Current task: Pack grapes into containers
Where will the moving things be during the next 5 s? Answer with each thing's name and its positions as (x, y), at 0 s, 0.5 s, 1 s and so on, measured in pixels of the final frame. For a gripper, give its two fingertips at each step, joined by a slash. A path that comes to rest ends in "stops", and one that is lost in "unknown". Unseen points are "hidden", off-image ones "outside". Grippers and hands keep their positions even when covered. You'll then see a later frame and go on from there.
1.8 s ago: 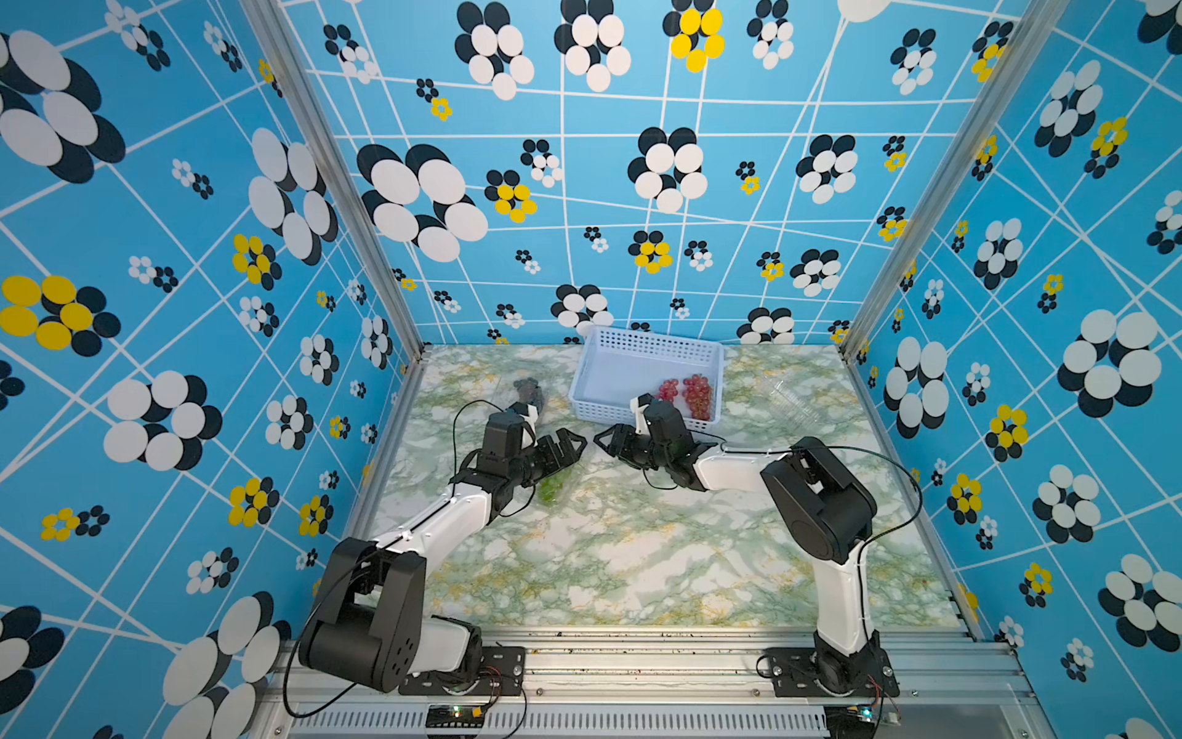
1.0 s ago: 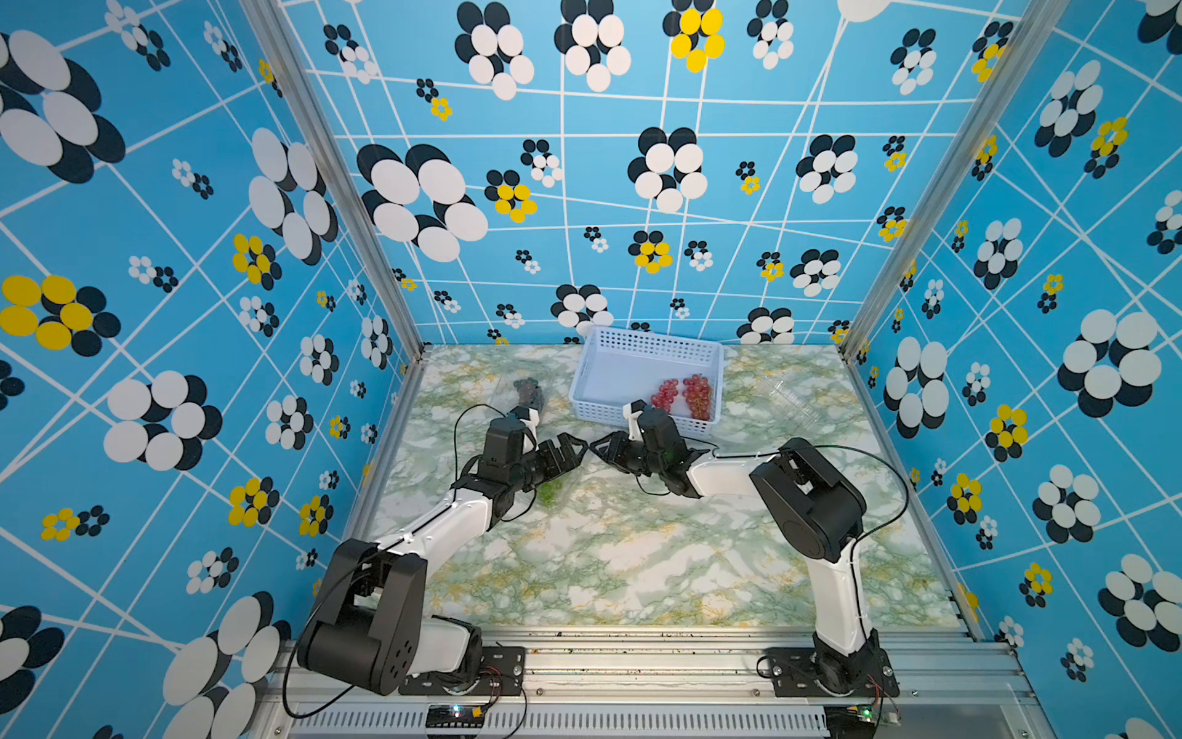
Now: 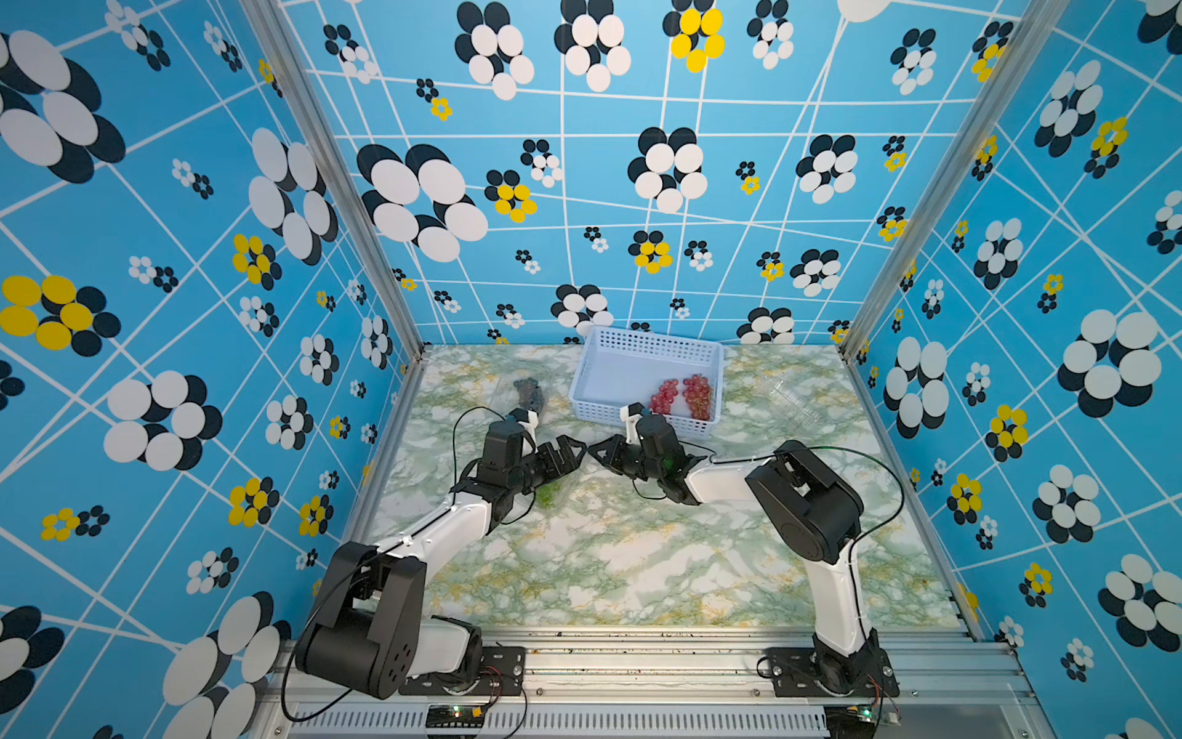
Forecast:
robot's left gripper: (556, 460)/(585, 446) (556, 461)/(585, 446) (527, 454)/(559, 439) (505, 474)/(538, 454) (524, 476)/(557, 459) (556, 472)/(590, 461) (542, 471)/(582, 463) (550, 458)/(590, 454) (637, 423)/(675, 437) (659, 429)/(695, 447) (662, 432)/(699, 451)
robot's right gripper: (588, 450)/(591, 452) (589, 451)/(590, 452) (588, 451)/(603, 458) (595, 447)/(626, 457) (673, 415)/(708, 431) (737, 422)/(773, 448) (774, 427)/(807, 459) (771, 428)/(803, 460) (822, 405)/(845, 444) (805, 410)/(822, 443) (787, 437)/(797, 455)

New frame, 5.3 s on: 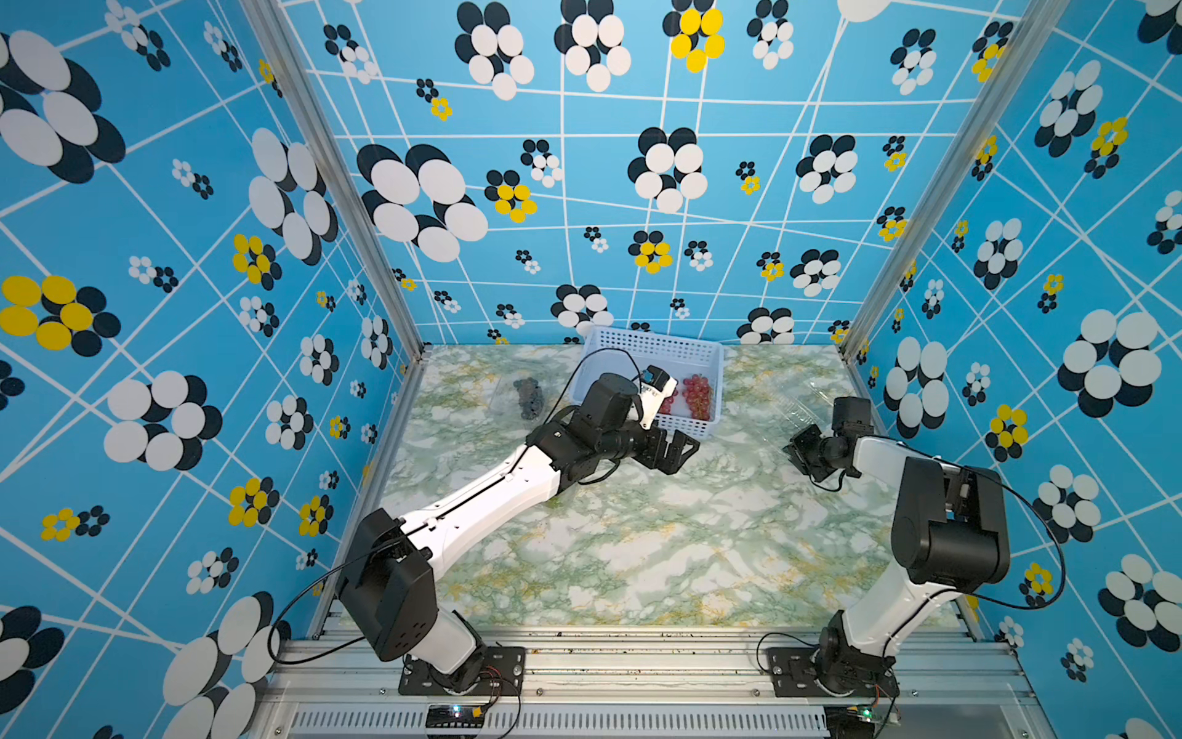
green grape bunch: (556, 480) (556, 480) (556, 480) (556, 480) (556, 480) (556, 480) (556, 480) (556, 480) (562, 476) (562, 464) (558, 456)
clear plastic clamshell container: (805, 429) (798, 421) (730, 388) (659, 418) (642, 466) (648, 476) (653, 484) (651, 486) (650, 484) (655, 481) (661, 477)
robot's left gripper: (662, 425)/(699, 446) (659, 431)/(696, 452) (627, 413)/(665, 427) (581, 421)/(620, 426) (578, 427)/(616, 432) (577, 429)/(615, 432) (545, 440)/(584, 434) (508, 472)/(544, 455) (520, 471)/(555, 455) (538, 472)/(573, 457) (550, 479)/(585, 466)
robot's right gripper: (784, 449)/(790, 458) (799, 453)/(801, 456) (774, 404)/(776, 405) (682, 442)/(684, 442) (668, 474)/(671, 472) (673, 456)/(701, 447) (684, 488)/(726, 491) (660, 490)/(698, 496) (646, 474)/(684, 482) (642, 465)/(682, 475) (642, 461)/(683, 468)

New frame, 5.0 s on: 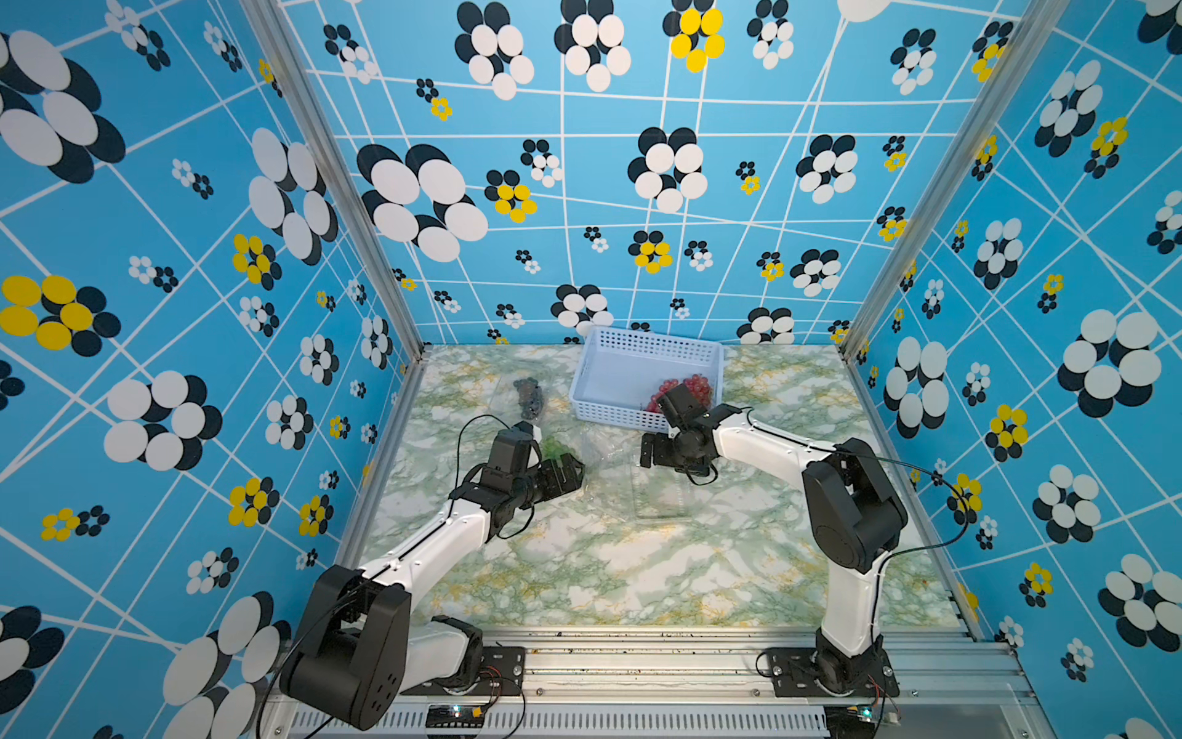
green grape bunch: (558, 456) (560, 456) (561, 456) (561, 456) (569, 459) (584, 468) (595, 479) (601, 486) stops
clear plastic clamshell container: (561, 454) (563, 454) (565, 454) (565, 454) (572, 457) (585, 466) (597, 477) (603, 483) stops
clear plastic clamshell container: (661, 477) (665, 477) (669, 477) (669, 477) (674, 477) (689, 488) (705, 494) (709, 493) (704, 489) (698, 486) (688, 479)
robot's left gripper: (550, 479)/(585, 466) (524, 472)/(558, 454) (518, 460)/(550, 440) (520, 422)/(552, 403) (541, 422)/(575, 408) (567, 420)/(601, 412) (596, 428)/(629, 425) (603, 431)/(637, 429) (597, 422)/(630, 418) (555, 469)/(586, 452) (566, 476)/(592, 456)
robot's right gripper: (642, 461)/(683, 468) (656, 469)/(698, 473) (664, 458)/(706, 460) (664, 457)/(706, 458) (668, 452)/(709, 455) (677, 465)/(719, 467) (699, 476)/(743, 480) (721, 502)/(761, 508) (717, 497)/(739, 501) (705, 477)/(719, 480) (693, 477)/(704, 480)

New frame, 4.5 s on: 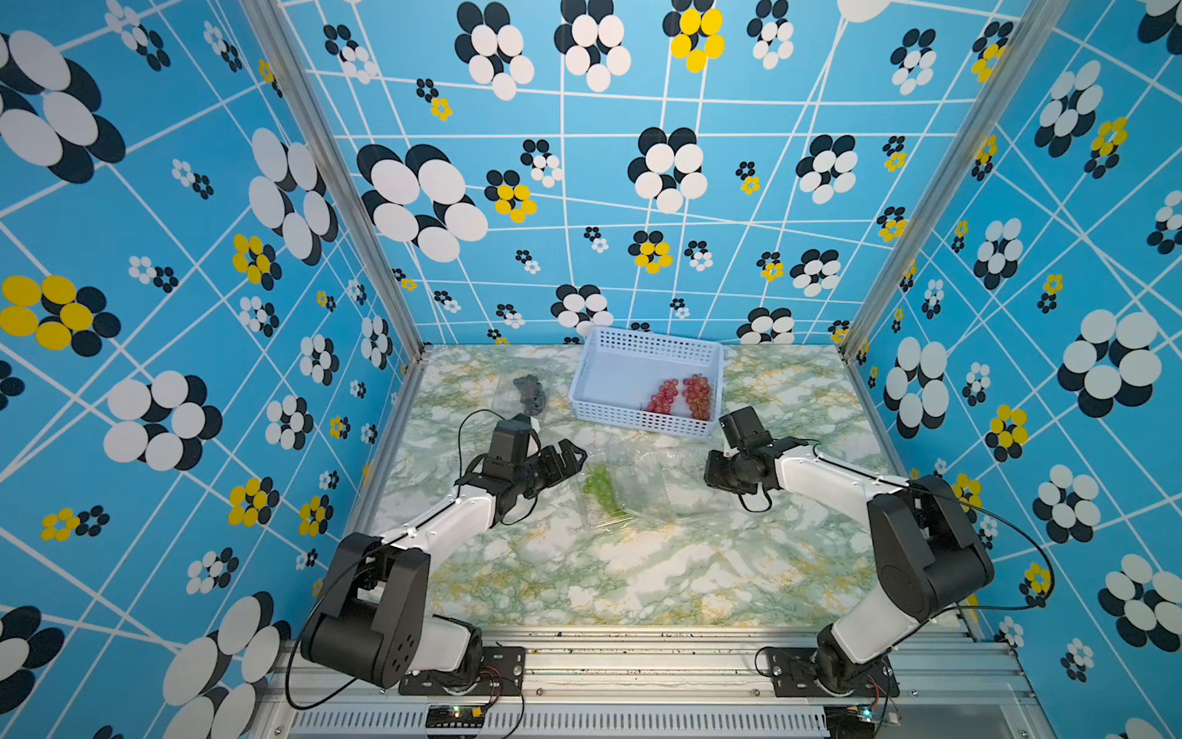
robot's left gripper: (555, 469)/(585, 452) (566, 476)/(592, 456) (563, 468)/(588, 447) (567, 445)/(591, 424) (543, 450)/(568, 429) (540, 475)/(566, 453) (538, 467)/(564, 445) (538, 460)/(565, 440) (537, 454)/(566, 435) (561, 411)/(594, 401) (594, 409)/(629, 412)
robot's right gripper: (705, 477)/(719, 480) (693, 477)/(704, 480) (678, 468)/(689, 472) (678, 470)/(689, 474) (678, 476)/(688, 480) (675, 489)/(684, 490) (691, 498)/(701, 497) (684, 488)/(715, 484) (695, 470)/(739, 469) (693, 382)/(737, 391) (654, 388)/(693, 396)

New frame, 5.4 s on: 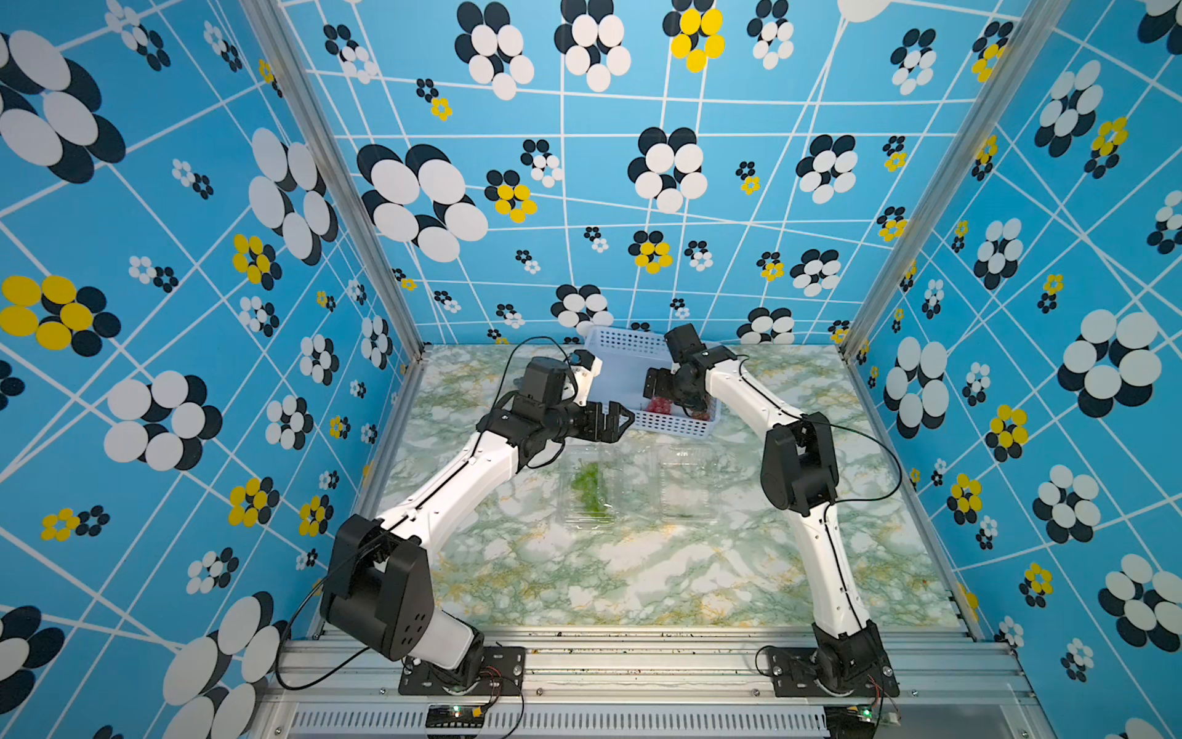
red grape bunch: (663, 397) (663, 397) (663, 397) (663, 397) (663, 397) (666, 399) (673, 395) (686, 422) (696, 475) (685, 490) (682, 497)
robot's left gripper: (598, 410)/(634, 417) (597, 407)/(634, 416) (597, 407)/(634, 416) (598, 407)/(636, 417) (602, 409)/(639, 419) (604, 409)/(642, 421) (606, 412)/(644, 425) (609, 426)/(648, 441) (619, 448)/(658, 465) stops
robot's right gripper: (647, 393)/(683, 402) (646, 396)/(682, 407) (647, 395)/(680, 407) (655, 398)/(668, 403) (659, 394)/(668, 398) (666, 383)/(675, 387) (672, 374)/(681, 377) (688, 387)/(697, 391) (692, 453)/(702, 455) (677, 470)/(687, 473) (675, 481)/(685, 484)

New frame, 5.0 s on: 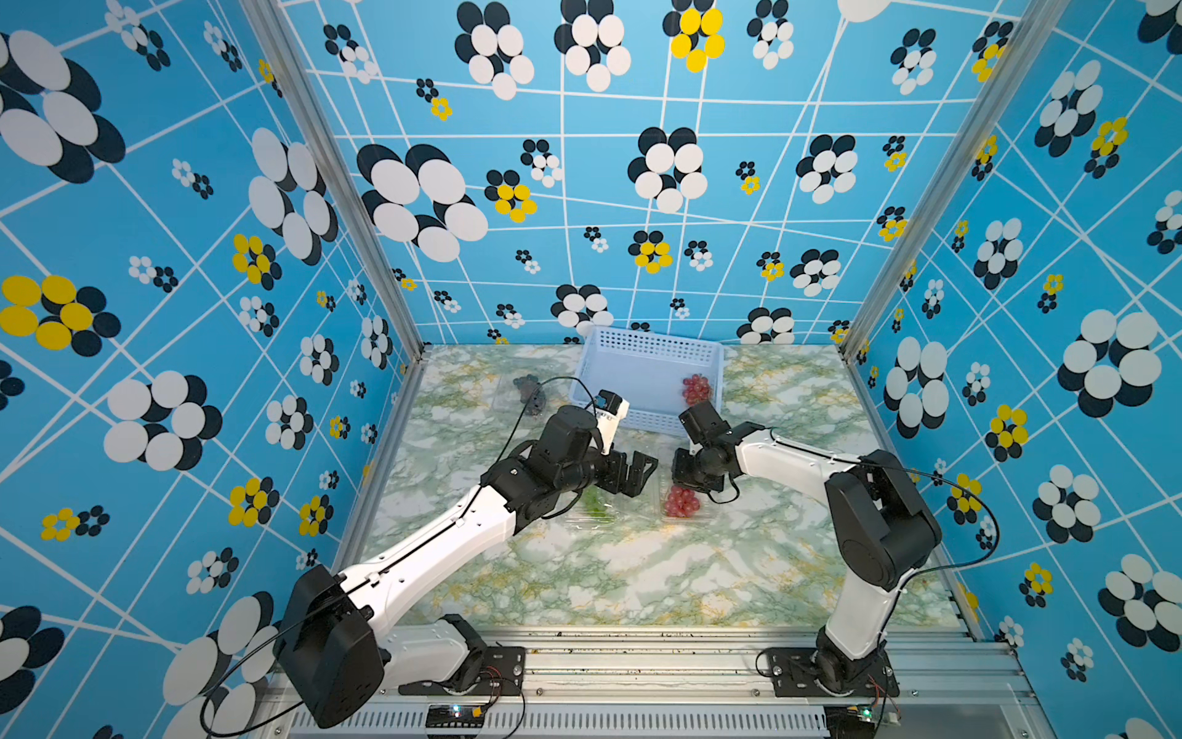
robot's left gripper: (618, 446)/(657, 463) (617, 448)/(657, 465) (615, 450)/(655, 467) (613, 436)/(654, 451) (606, 427)/(648, 441) (589, 410)/(631, 420) (595, 397)/(637, 407) stops
robot's right gripper: (675, 481)/(685, 484) (670, 479)/(688, 484) (671, 468)/(699, 474) (684, 448)/(728, 459) (694, 436)/(737, 449) (704, 388)/(746, 403) (698, 359)/(738, 373) (678, 366)/(715, 378) (674, 376)/(712, 383) (668, 392)/(707, 394) (646, 388)/(684, 392)

